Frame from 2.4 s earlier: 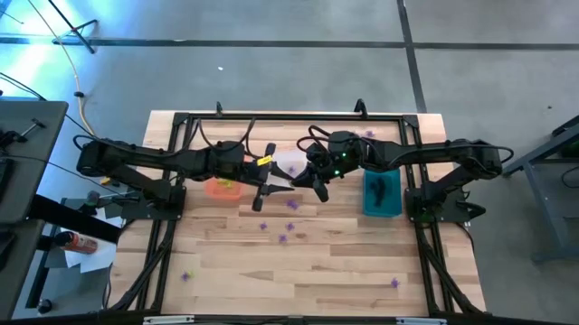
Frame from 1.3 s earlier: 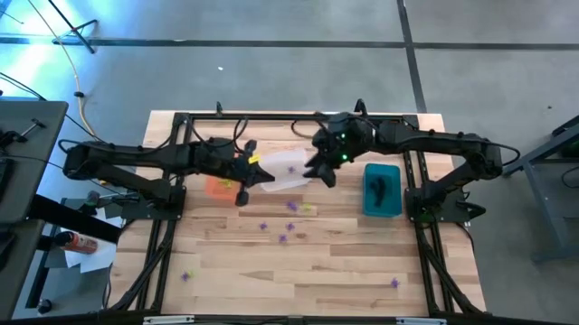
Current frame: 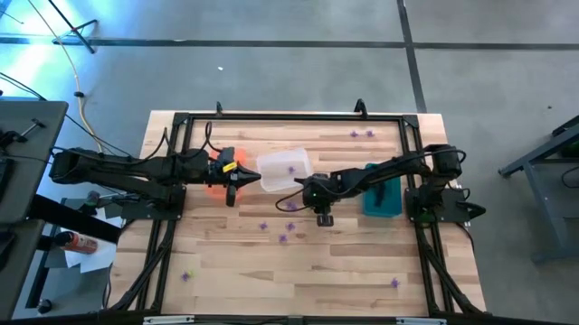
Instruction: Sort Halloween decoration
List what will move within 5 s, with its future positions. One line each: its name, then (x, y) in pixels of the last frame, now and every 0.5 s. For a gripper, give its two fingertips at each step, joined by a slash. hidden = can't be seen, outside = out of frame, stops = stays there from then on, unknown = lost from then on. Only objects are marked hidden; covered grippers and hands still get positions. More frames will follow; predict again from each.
green toy spider: (307, 208) hidden hidden (301, 177) (293, 178) (289, 179) (289, 180) (266, 166) (238, 162) hidden hidden
robot's left gripper: (261, 177)/(261, 177) (261, 177)/(261, 177) (262, 176)/(262, 176) (269, 169)/(269, 179) (287, 172)/(285, 188) (290, 176)/(288, 188) (290, 179)/(289, 184) (274, 169)/(274, 169) (228, 154)/(228, 154) (226, 173)/(226, 173) (226, 178)/(226, 178)
robot's right gripper: (312, 209)/(311, 205) (312, 209)/(312, 207) (318, 191)/(318, 191) (304, 177)/(304, 177) (291, 181)/(291, 181) (291, 182)/(291, 182) (290, 182)/(290, 182) (297, 172)/(298, 168) (315, 162)/(321, 150) (313, 159)/(320, 147) (313, 158)/(320, 148)

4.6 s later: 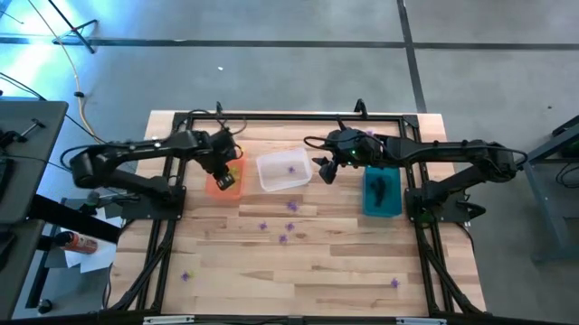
robot's left gripper: (226, 175)/(226, 175) (226, 178)/(226, 178) (225, 171)/(228, 176) (234, 147)/(240, 155) (240, 153)/(240, 163) stops
robot's right gripper: (313, 159)/(320, 148) (313, 158)/(320, 148) (313, 158)/(320, 148) (312, 158)/(320, 147) (305, 163)/(311, 152) (304, 169)/(309, 159) (299, 217)/(301, 204) (296, 216)/(295, 204) (298, 209)/(298, 202) (299, 211)/(298, 205) (298, 209)/(298, 208)

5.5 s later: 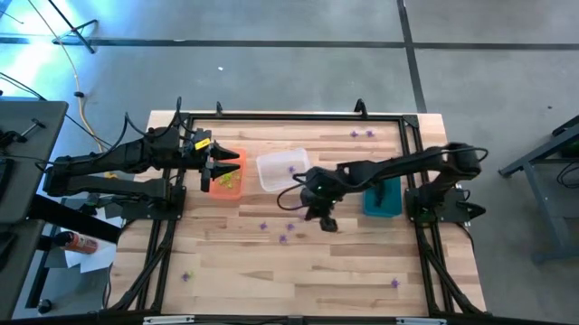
purple toy spider: (302, 217) hidden hidden hidden hidden hidden hidden (278, 173) stops
robot's left gripper: (239, 157)/(240, 166) (239, 155)/(240, 164) (239, 155)/(240, 164) (239, 155)/(240, 164) (239, 155)/(240, 164) (239, 155)/(240, 164) (239, 156)/(240, 165) (239, 155)/(240, 163) (217, 227)/(217, 235) (187, 267)/(192, 276) (186, 265)/(191, 274)
robot's right gripper: (305, 219)/(305, 219) (292, 194)/(292, 194) (279, 168)/(279, 168) (281, 173)/(281, 173) (278, 175)/(280, 174) (279, 167)/(284, 158) (301, 178)/(305, 169) (294, 184)/(297, 174) stops

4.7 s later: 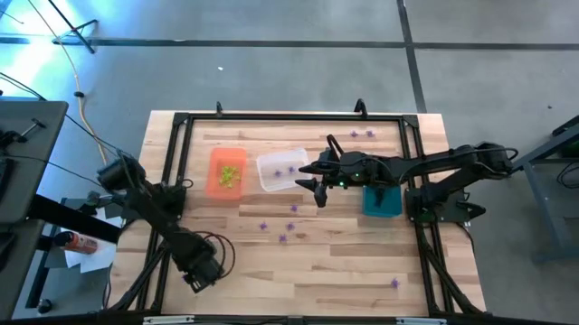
green toy spider: hidden hidden hidden hidden hidden (255, 190) (247, 166) hidden hidden hidden hidden
robot's left gripper: (182, 268)/(187, 277) (187, 265)/(193, 273) (187, 264)/(191, 271) (190, 268)/(191, 268) (216, 253)/(216, 253) (256, 191)/(256, 191) (248, 166)/(248, 166) (229, 165)/(229, 166) (231, 174)/(231, 174) (232, 179)/(232, 179) (229, 171)/(232, 175)

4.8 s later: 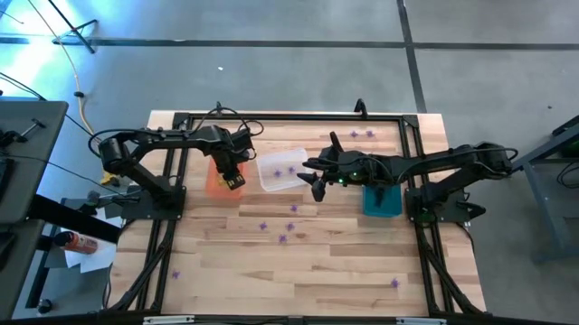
robot's left gripper: (231, 177)/(232, 179) (246, 148)/(249, 154) (261, 148)/(261, 156) (267, 157)/(267, 165) (267, 154)/(267, 161) (267, 154)/(267, 162) (267, 155)/(267, 162) (267, 155)/(267, 162) (267, 157)/(267, 164) stops
robot's right gripper: (298, 174)/(303, 165) (297, 172)/(299, 161) (297, 167)/(298, 155) (303, 186)/(303, 176) (377, 274)/(384, 267) (399, 284)/(408, 277) (404, 293)/(407, 285) (396, 289)/(398, 281) (395, 287)/(397, 279) (394, 289)/(395, 283) (395, 288)/(395, 287)

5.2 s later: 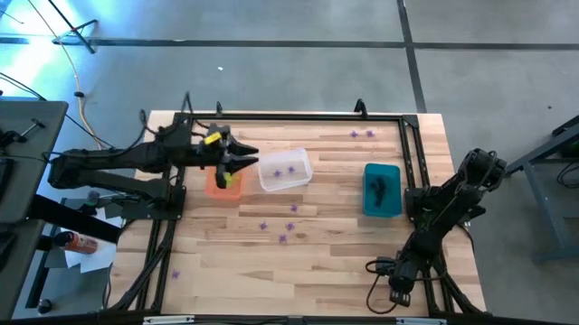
purple toy spider: hidden (366, 270) (308, 199) (283, 168) (280, 162) hidden hidden (281, 171) stops
robot's left gripper: (259, 152)/(259, 159) (246, 139)/(246, 147) (250, 140)/(250, 147) (249, 137)/(249, 145) (249, 137)/(249, 144) (249, 136)/(249, 144) (249, 136)/(249, 144) (249, 137)/(249, 144) (249, 138)/(249, 145) (261, 152)/(261, 160) (256, 203)/(255, 211)
robot's right gripper: (397, 292)/(397, 292) (372, 281)/(372, 281) (308, 200)/(308, 200) (280, 164)/(280, 164) (280, 163)/(280, 163) (287, 169)/(287, 169) (283, 170)/(284, 169) (279, 166)/(283, 159) (296, 175)/(298, 168) (296, 172)/(297, 161) (299, 172)/(300, 163)

